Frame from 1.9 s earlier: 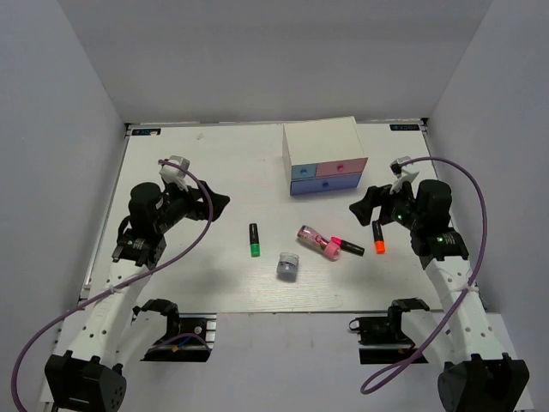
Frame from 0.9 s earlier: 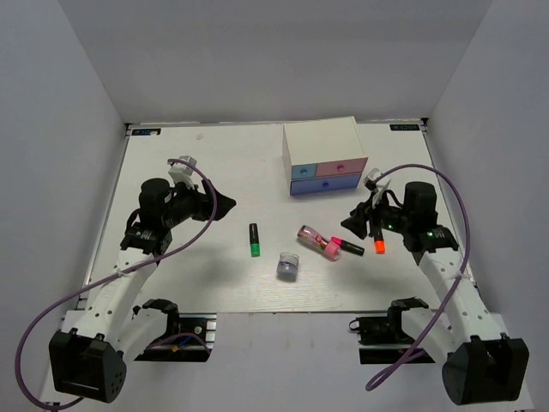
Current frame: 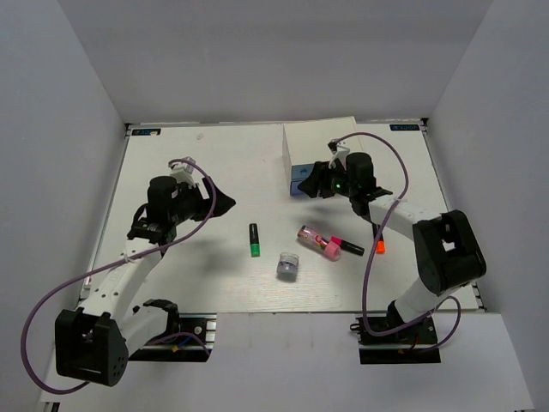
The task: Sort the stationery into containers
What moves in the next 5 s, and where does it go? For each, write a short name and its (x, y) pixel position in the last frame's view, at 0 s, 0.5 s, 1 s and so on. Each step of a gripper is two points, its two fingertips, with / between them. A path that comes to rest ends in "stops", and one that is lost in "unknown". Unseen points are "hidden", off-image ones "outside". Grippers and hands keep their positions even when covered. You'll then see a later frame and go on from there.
robot's left gripper: (215, 205)/(234, 202) (216, 207)/(235, 203) (216, 207)/(235, 203) (216, 208)/(235, 204) (220, 214)/(238, 208) (225, 215)/(239, 211) (273, 200)/(283, 198) (282, 185)/(294, 180) (290, 180)/(301, 174) (291, 171)/(301, 166) (291, 170)/(301, 166)
robot's right gripper: (299, 185)/(310, 183) (298, 173)/(308, 173) (298, 177)/(306, 178) (300, 174)/(304, 174) (303, 183)/(304, 183) (298, 181)/(313, 178) (334, 172)/(335, 172) (344, 173)/(348, 172) stops

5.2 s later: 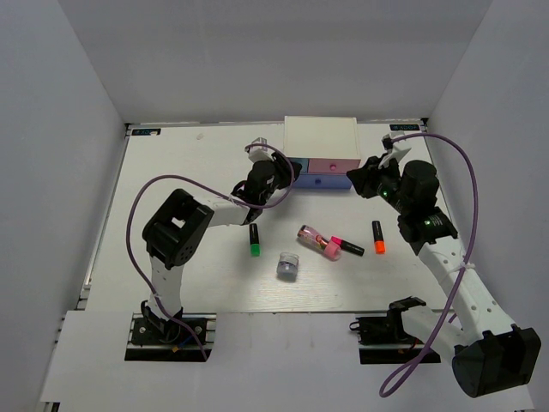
small light blue drawer: (296, 165) (296, 165) (299, 169) (300, 175) stops
robot's left gripper: (292, 169)/(300, 165) (295, 168)/(299, 167) (299, 174)/(303, 173) (300, 189)/(304, 188) (295, 199)/(311, 196) (282, 196)/(301, 193) (233, 199)/(260, 204) (211, 203)/(240, 210) stops
robot's right gripper: (348, 172)/(352, 170) (348, 174)/(352, 173) (348, 175)/(353, 174) (348, 175)/(353, 174) (345, 176)/(355, 173) (326, 203)/(339, 185) (288, 264)/(291, 240) (284, 268)/(287, 242) (284, 273)/(287, 248) (285, 278)/(288, 254) (287, 281)/(287, 260)

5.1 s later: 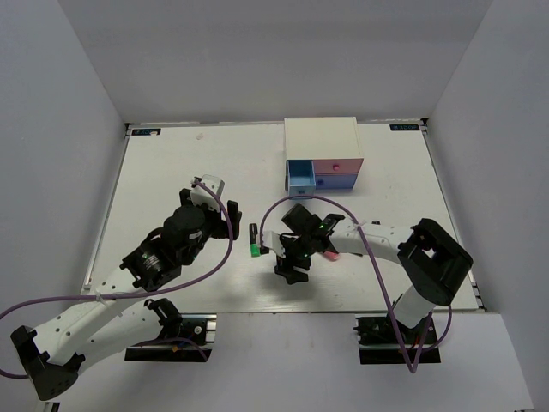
small clear jar: (290, 269) (290, 270) (291, 268) (292, 265) (295, 260) (299, 249) (296, 200) (300, 172) stops
robot's right gripper: (288, 282)/(286, 262) (287, 284)/(285, 264) (289, 284)/(287, 263) (288, 278)/(287, 256) (291, 268)/(291, 246) (293, 258)/(296, 235) (290, 193)/(299, 170) (295, 167)/(305, 147) (299, 172)/(306, 151) (298, 179)/(304, 159) (298, 178)/(305, 158)

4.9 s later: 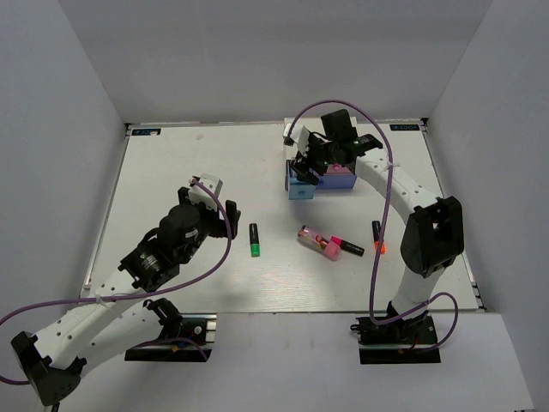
small light blue drawer: (301, 179) (301, 179) (301, 179) (301, 179) (301, 179) (298, 174) (298, 167) stops
robot's left gripper: (210, 202)/(239, 211) (210, 202)/(239, 211) (210, 202)/(239, 211) (210, 202)/(239, 211) (210, 202)/(239, 211) (211, 202)/(240, 212) (211, 202)/(240, 212) (211, 202)/(240, 212) (215, 203)/(243, 213) (220, 206)/(247, 217) (222, 207)/(249, 219)
robot's right gripper: (298, 178)/(305, 158) (297, 178)/(305, 158) (298, 176)/(305, 156) (307, 179)/(307, 179) (309, 193)/(309, 193) (303, 181)/(303, 181) (302, 168)/(302, 168) (302, 168)/(302, 168) (307, 186)/(322, 162) (335, 173)/(343, 168) (330, 178)/(340, 175)

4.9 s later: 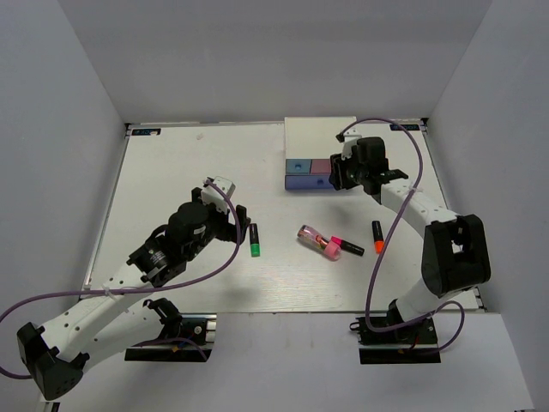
pink drawer: (337, 167) (337, 167) (337, 167) (337, 167) (338, 173) (340, 178) stops
robot's left gripper: (222, 206)/(249, 218) (223, 207)/(250, 219) (223, 207)/(250, 219) (223, 207)/(250, 219) (223, 207)/(250, 219) (225, 208)/(251, 221) (230, 213)/(255, 225) (241, 224)/(261, 227) (239, 229)/(261, 230) (242, 231)/(263, 230) (243, 234)/(260, 234)
robot's right gripper: (330, 179)/(340, 176) (330, 173)/(339, 171) (331, 168)/(338, 168) (332, 169)/(337, 169) (336, 182)/(340, 182) (336, 194)/(343, 193) (329, 201)/(346, 197) (333, 211)/(341, 205) (336, 209)/(347, 201) stops

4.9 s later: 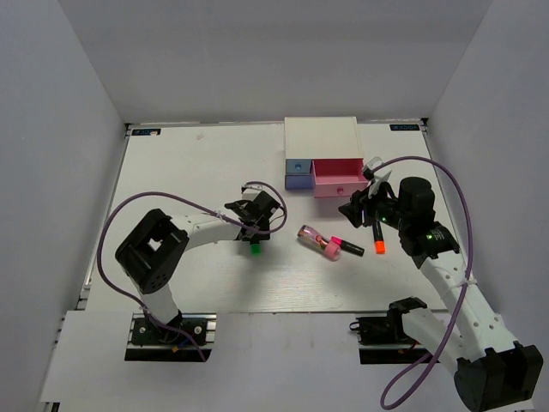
green-capped highlighter: (255, 238) (254, 237) (261, 220) (292, 183) (327, 162) (335, 162) (331, 166) stops
robot's left gripper: (242, 235)/(260, 234) (249, 234)/(257, 233) (256, 218)/(264, 219) (298, 168)/(305, 173) (336, 155)/(341, 161) (339, 154)/(345, 162) (333, 148)/(346, 160) (252, 177)/(279, 186) (247, 198)/(273, 207) stops
robot's right gripper: (339, 207)/(350, 199) (340, 207)/(351, 199) (343, 205)/(353, 197) (357, 195)/(359, 194) (361, 193)/(363, 192) (360, 193)/(365, 191) (359, 194)/(372, 188) (360, 210)/(377, 203) (369, 235)/(383, 229) (374, 243)/(386, 237) (368, 245)/(378, 239)

